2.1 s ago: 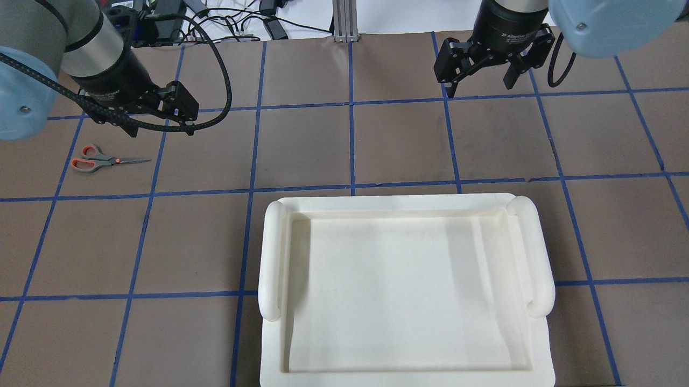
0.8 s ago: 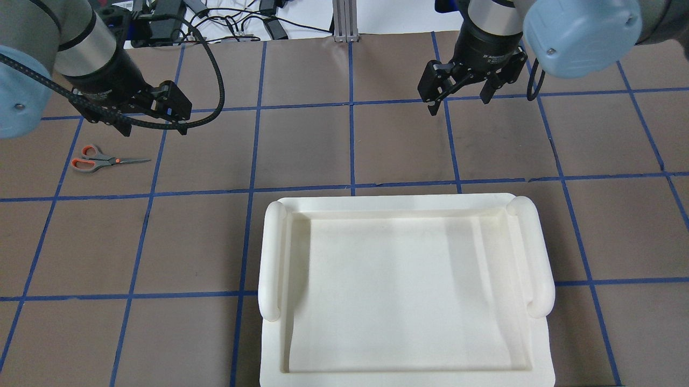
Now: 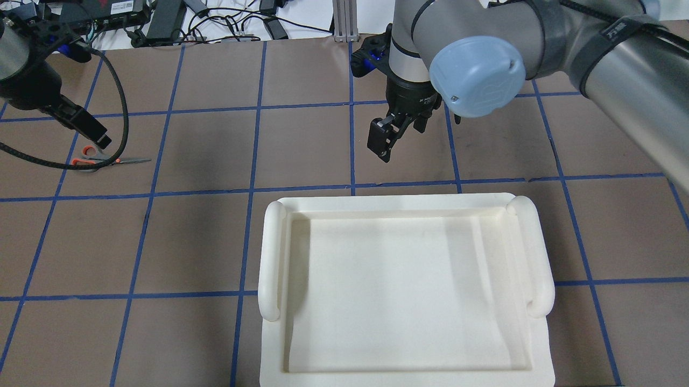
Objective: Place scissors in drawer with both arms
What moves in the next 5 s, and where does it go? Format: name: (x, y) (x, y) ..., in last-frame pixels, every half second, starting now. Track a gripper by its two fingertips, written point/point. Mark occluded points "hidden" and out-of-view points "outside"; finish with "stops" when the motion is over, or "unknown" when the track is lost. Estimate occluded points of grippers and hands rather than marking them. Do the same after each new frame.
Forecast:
orange-handled scissors: (105, 160) (105, 160) (105, 160) (105, 160) (105, 160) (105, 160) (106, 159) (106, 155) (105, 148) (108, 139) (113, 137)
robot's left gripper: (73, 124)/(107, 145) (71, 126)/(83, 157) (82, 133)/(79, 166) (99, 140)/(90, 172) (109, 141)/(97, 171) (117, 142)/(106, 171) (117, 146)/(107, 172) (116, 153)/(111, 164) (115, 145)/(110, 155) (115, 137)/(110, 148) (123, 134)/(117, 145)
robot's right gripper: (385, 159)/(418, 132) (378, 175)/(400, 143) (383, 185)/(389, 150) (382, 200)/(382, 166) (384, 207)/(383, 174) (385, 210)/(384, 178) (387, 213)/(386, 180) stops

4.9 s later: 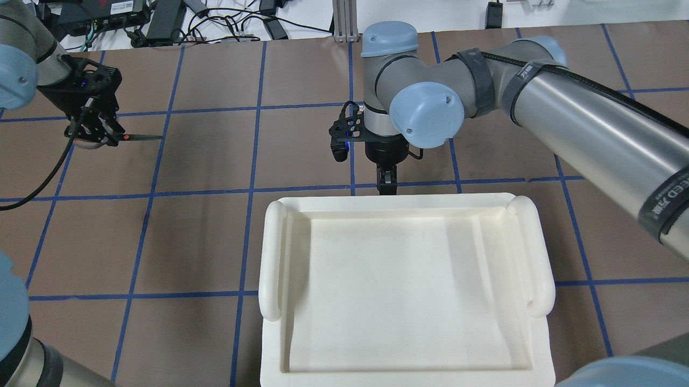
orange-handled scissors: (113, 137) (113, 137) (113, 137) (113, 137) (113, 137) (113, 137) (114, 138) (115, 139) (116, 139) (119, 139) (142, 133)
wooden drawer with white handle: hidden hidden hidden hidden (381, 239) (381, 228) (380, 219) (383, 208) (382, 197) stops
cabinet with white tray top: (406, 292) (406, 292) (406, 291) (402, 272) (403, 288) (405, 280) (404, 277) (406, 286) stops
robot's left gripper: (122, 135)/(116, 145) (123, 134)/(117, 145) (123, 135)/(117, 146) (123, 135)/(117, 146) (123, 135)/(117, 146) (123, 135)/(117, 146) (123, 136)/(117, 147) (124, 137)/(118, 148) (125, 137)/(119, 148) (125, 138)/(119, 148) (136, 132)/(130, 143)
robot's right gripper: (387, 217)/(386, 186) (386, 213)/(385, 181) (384, 206)/(383, 174) (379, 196)/(378, 164) (377, 181)/(376, 149) (376, 172)/(375, 141) (376, 166)/(374, 134) (378, 155)/(376, 123) (377, 144)/(376, 112) (376, 141)/(375, 110) (377, 130)/(380, 97)

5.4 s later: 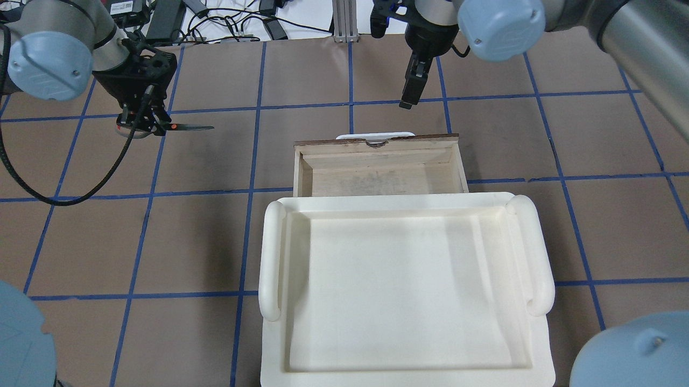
orange-handled scissors: (162, 127) (218, 126) (267, 139) (307, 154) (337, 169) (349, 180) (349, 184) stops
robot's left gripper: (170, 123)/(165, 135) (225, 122)/(221, 134) (272, 134)/(268, 147) (314, 152)/(310, 165) (341, 166)/(338, 179) (354, 178)/(351, 191) (354, 180)/(351, 193) (351, 164)/(348, 186) (307, 121)/(318, 143) (229, 97)/(274, 110) (160, 106)/(210, 107)
robot's right gripper: (406, 105)/(415, 70) (455, 86)/(480, 54) (465, 80)/(510, 62) (481, 93)/(535, 79) (482, 101)/(540, 92) (481, 101)/(540, 94) (491, 104)/(552, 96) (502, 104)/(567, 96) (515, 117)/(584, 109) (514, 110)/(581, 104) (497, 96)/(562, 92)

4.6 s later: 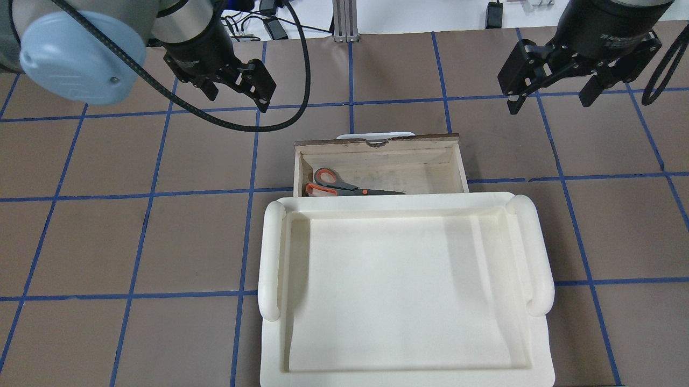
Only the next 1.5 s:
robot's left gripper: (213, 98)/(259, 107) (152, 110)/(203, 110) (140, 118)/(194, 116) (148, 122)/(200, 119)
robot's right gripper: (513, 107)/(580, 101) (492, 96)/(555, 92) (479, 95)/(538, 90) (482, 102)/(539, 95)

